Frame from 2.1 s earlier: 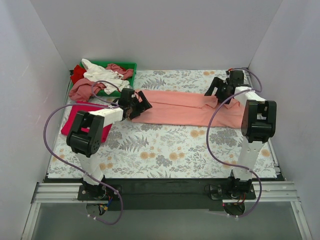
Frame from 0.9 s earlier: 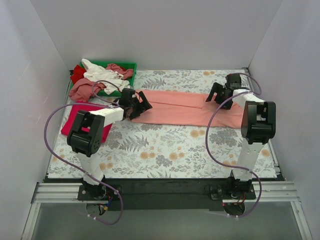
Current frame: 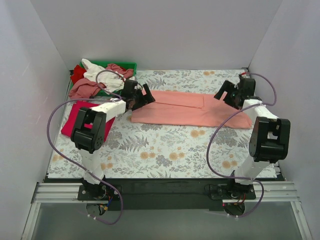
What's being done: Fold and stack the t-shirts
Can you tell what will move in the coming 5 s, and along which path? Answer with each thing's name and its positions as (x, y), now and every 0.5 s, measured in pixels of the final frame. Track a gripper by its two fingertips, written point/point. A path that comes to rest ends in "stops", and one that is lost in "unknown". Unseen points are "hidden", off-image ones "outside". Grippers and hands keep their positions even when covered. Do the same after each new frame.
salmon pink t-shirt: (191, 109) (190, 107) (180, 115) (175, 116) (175, 116) (175, 116) (175, 118) (175, 119) (175, 116) (175, 110) (175, 104)
robot's left gripper: (142, 106)/(155, 100) (145, 106)/(158, 101) (169, 153)/(185, 153) (172, 150)/(188, 149) (150, 150)/(166, 148) (141, 159)/(152, 156) (151, 159)/(154, 159) (155, 161)/(156, 161) (162, 152)/(163, 152) (164, 122)/(165, 121) (162, 106)/(163, 105)
robot's right gripper: (215, 97)/(228, 103) (210, 104)/(221, 112) (187, 80)/(197, 83) (175, 81)/(185, 83) (188, 86)/(202, 88) (187, 150)/(200, 150) (189, 160)/(195, 160) (191, 166)/(191, 166) (189, 153)/(189, 153) (192, 126)/(192, 126) (190, 110)/(190, 110)

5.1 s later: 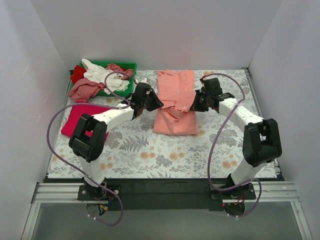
salmon pink t-shirt: (175, 103) (175, 101) (175, 101) (175, 101) (175, 101) (175, 102) (174, 113) (174, 125) (174, 119) (173, 114) (173, 110)
robot's left gripper: (162, 105)/(163, 104) (161, 103)/(161, 103) (154, 103)/(166, 98) (148, 119)/(161, 113) (152, 128)/(158, 126) (156, 128)/(157, 128) (152, 146)/(153, 146) (150, 155)/(151, 155) (152, 128)/(153, 128) (150, 104)/(151, 103) (149, 95)/(150, 95)
robot's right gripper: (190, 109)/(190, 109) (190, 104)/(190, 104) (188, 99)/(197, 102) (187, 122)/(199, 124) (190, 128)/(197, 130) (193, 129)/(194, 129) (195, 145)/(195, 145) (199, 157)/(199, 157) (199, 128)/(199, 128) (196, 105)/(196, 105) (193, 94)/(193, 94)

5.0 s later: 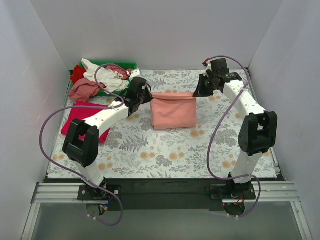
salmon pink t-shirt: (174, 110) (173, 107) (173, 106) (172, 110) (169, 125) (169, 133) (169, 133) (169, 133) (168, 133) (157, 133) (136, 130)
robot's left gripper: (149, 95)/(151, 95) (150, 92)/(152, 91) (149, 93)/(161, 88) (160, 105)/(171, 99) (151, 129)/(163, 123) (138, 136)/(152, 131) (132, 142)/(147, 134) (138, 138)/(151, 133) (149, 132)/(155, 131) (141, 128)/(143, 129) (118, 118)/(120, 118)
robot's right gripper: (194, 96)/(194, 96) (191, 89)/(192, 90) (187, 88)/(199, 91) (181, 103)/(191, 107) (177, 129)/(188, 131) (179, 134)/(191, 133) (191, 119)/(207, 120) (194, 122)/(209, 124) (195, 121)/(211, 123) (201, 121)/(217, 123) (208, 121)/(224, 124)

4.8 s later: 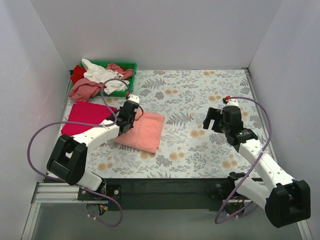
salmon pink t-shirt: (142, 131) (128, 128) (118, 124) (110, 120) (105, 117) (100, 117) (97, 117) (93, 117) (90, 118) stops
robot's left gripper: (125, 120)/(127, 121) (112, 115)/(114, 116) (101, 110)/(102, 110) (98, 101)/(99, 102) (94, 98)/(96, 99) (84, 101)/(86, 101) (76, 106)/(77, 106) (62, 105)/(79, 103) (81, 86)/(98, 76) (124, 116)/(140, 110) (123, 110)/(138, 103)
robot's right gripper: (204, 122)/(220, 124) (211, 123)/(226, 127) (213, 125)/(229, 129) (216, 123)/(232, 128) (217, 123)/(233, 129) (217, 124)/(233, 129) (217, 124)/(233, 129) (218, 124)/(233, 129) (217, 122)/(232, 127) (213, 119)/(229, 122) (215, 119)/(231, 122)

